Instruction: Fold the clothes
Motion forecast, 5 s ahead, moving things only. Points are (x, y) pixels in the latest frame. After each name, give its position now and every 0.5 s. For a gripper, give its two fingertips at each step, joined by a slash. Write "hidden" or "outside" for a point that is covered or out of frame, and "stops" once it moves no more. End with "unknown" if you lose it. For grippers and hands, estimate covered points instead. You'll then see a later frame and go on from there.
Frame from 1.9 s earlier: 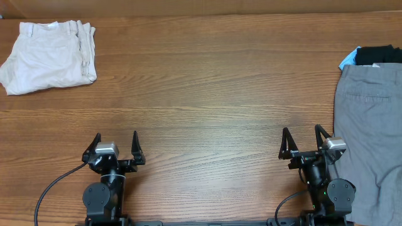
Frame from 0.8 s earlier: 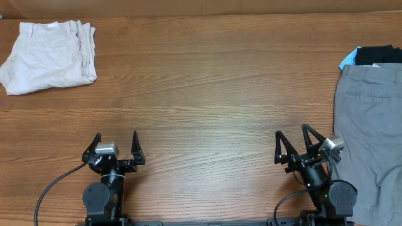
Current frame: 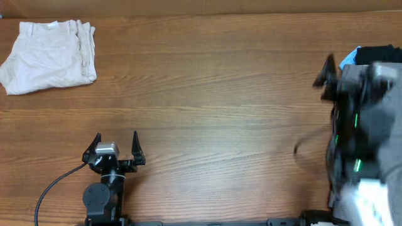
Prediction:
grey shorts: (373, 143) (373, 143) (373, 143) (373, 143) (364, 134) (350, 119) (291, 100) (226, 91) (210, 95) stops
robot's left gripper: (101, 135)/(135, 132) (101, 135)/(135, 132) (101, 135)/(135, 132) (101, 135)/(135, 132) (101, 135)/(135, 132) (101, 135)/(135, 132) (101, 135)/(135, 132) (101, 135)/(135, 132) (101, 135)/(135, 132) (100, 135)/(134, 132) (97, 123)/(135, 125)
robot's right gripper: (330, 55)/(369, 64) (329, 38)/(362, 45) (329, 71)/(355, 76) (341, 81)/(359, 84) (353, 83)/(353, 83) (348, 58)/(348, 58) (237, 43)/(237, 43) (158, 86)/(160, 86) (206, 54)/(237, 55) (267, 60)/(295, 71) (263, 72)/(289, 85)

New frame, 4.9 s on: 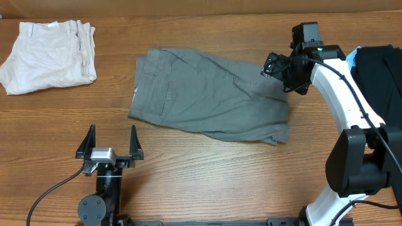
grey shorts: (210, 95) (210, 95) (210, 95) (210, 95) (210, 95) (210, 95) (210, 95) (206, 94) (190, 93) (178, 93) (175, 93)
robot's left gripper: (95, 125)/(133, 126) (104, 74)/(140, 83) (112, 32)/(140, 40) (134, 43)/(155, 51) (145, 49)/(165, 57) (148, 53)/(159, 56) (153, 54)/(153, 54) (146, 52)/(146, 52) (116, 63)/(116, 63) (103, 73)/(103, 73) (102, 83)/(102, 83)
robot's right gripper: (264, 73)/(289, 85) (264, 75)/(290, 88) (274, 78)/(299, 92) (274, 77)/(300, 91) (274, 79)/(300, 93) (274, 79)/(300, 93) (274, 79)/(300, 93) (274, 79)/(300, 93) (267, 80)/(290, 93) (250, 83)/(271, 93) (241, 89)/(253, 94)

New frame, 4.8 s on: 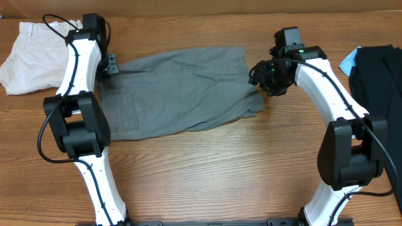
grey shorts: (177, 93) (172, 94) (167, 96) (165, 96) (166, 95) (175, 94) (195, 91) (175, 90) (168, 83) (200, 85) (216, 86)
robot's left gripper: (102, 78)/(102, 78) (93, 85)/(93, 85) (63, 91)/(90, 83) (83, 94)/(110, 86) (89, 109)/(109, 97) (103, 108)/(117, 98) (136, 100)/(136, 100) (103, 81)/(104, 81) (125, 62)/(125, 62) (189, 56)/(190, 56) (203, 63)/(204, 63)
robot's right gripper: (249, 82)/(262, 88) (237, 96)/(249, 101) (235, 97)/(251, 103) (260, 81)/(284, 94) (276, 83)/(301, 97) (276, 83)/(301, 97) (275, 83)/(299, 97) (264, 82)/(289, 94) (245, 80)/(271, 89) (242, 80)/(266, 90) (244, 82)/(264, 89)

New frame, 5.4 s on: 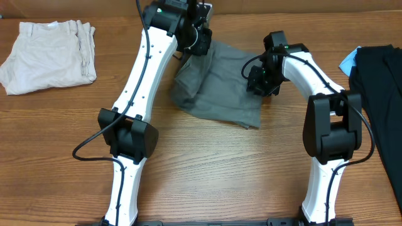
grey shorts: (219, 83) (224, 86) (229, 85) (232, 84) (233, 82) (233, 82) (232, 81) (219, 79) stops
robot's left gripper: (206, 48)/(206, 48) (231, 60)/(232, 60) (247, 64)/(248, 65) (247, 71)/(259, 74) (200, 62)/(204, 62) (210, 68)/(210, 68) (210, 84)/(210, 84) (195, 63)/(196, 63) (217, 41)/(218, 42) (217, 50)/(218, 51) (184, 34)/(205, 37)
robot's right gripper: (248, 91)/(254, 93) (247, 91)/(253, 94) (249, 91)/(255, 94) (273, 79)/(285, 87) (284, 52)/(294, 58) (242, 60)/(247, 62) (269, 73)/(273, 75) (251, 75)/(256, 77) (226, 116)/(230, 117) (233, 118)/(235, 118) (238, 115)/(242, 116)

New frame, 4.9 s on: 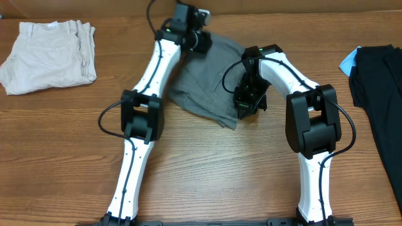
grey shorts: (219, 79) (219, 79) (219, 79) (223, 80) (194, 69) (132, 56) (89, 49) (74, 46) (70, 47) (57, 52) (54, 53)
robot's left gripper: (198, 39)/(209, 41) (154, 34)/(179, 34) (178, 61)/(195, 63) (200, 65)/(205, 66) (175, 58)/(175, 58) (102, 47)/(102, 47) (64, 33)/(65, 33) (42, 29)/(42, 29) (34, 38)/(35, 37) (6, 47)/(15, 46) (3, 52)/(17, 49)
robot's right gripper: (239, 117)/(241, 118) (256, 79)/(281, 90) (293, 69)/(317, 84) (297, 69)/(321, 85) stops

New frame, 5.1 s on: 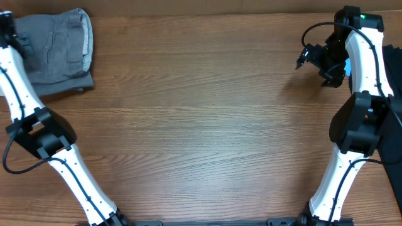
robot's left gripper: (20, 51)/(21, 50) (32, 78)/(33, 77) (12, 67)/(14, 66) (38, 35)/(68, 27) (77, 14)/(110, 11) stops
robot's right gripper: (297, 69)/(321, 85) (297, 69)/(321, 85) (297, 69)/(321, 85) (294, 61)/(318, 77) (303, 53)/(331, 69) (310, 64)/(348, 74) (323, 80)/(365, 80) (286, 125)/(318, 117) (290, 126)/(322, 124) (293, 127)/(324, 128) (293, 126)/(325, 128)

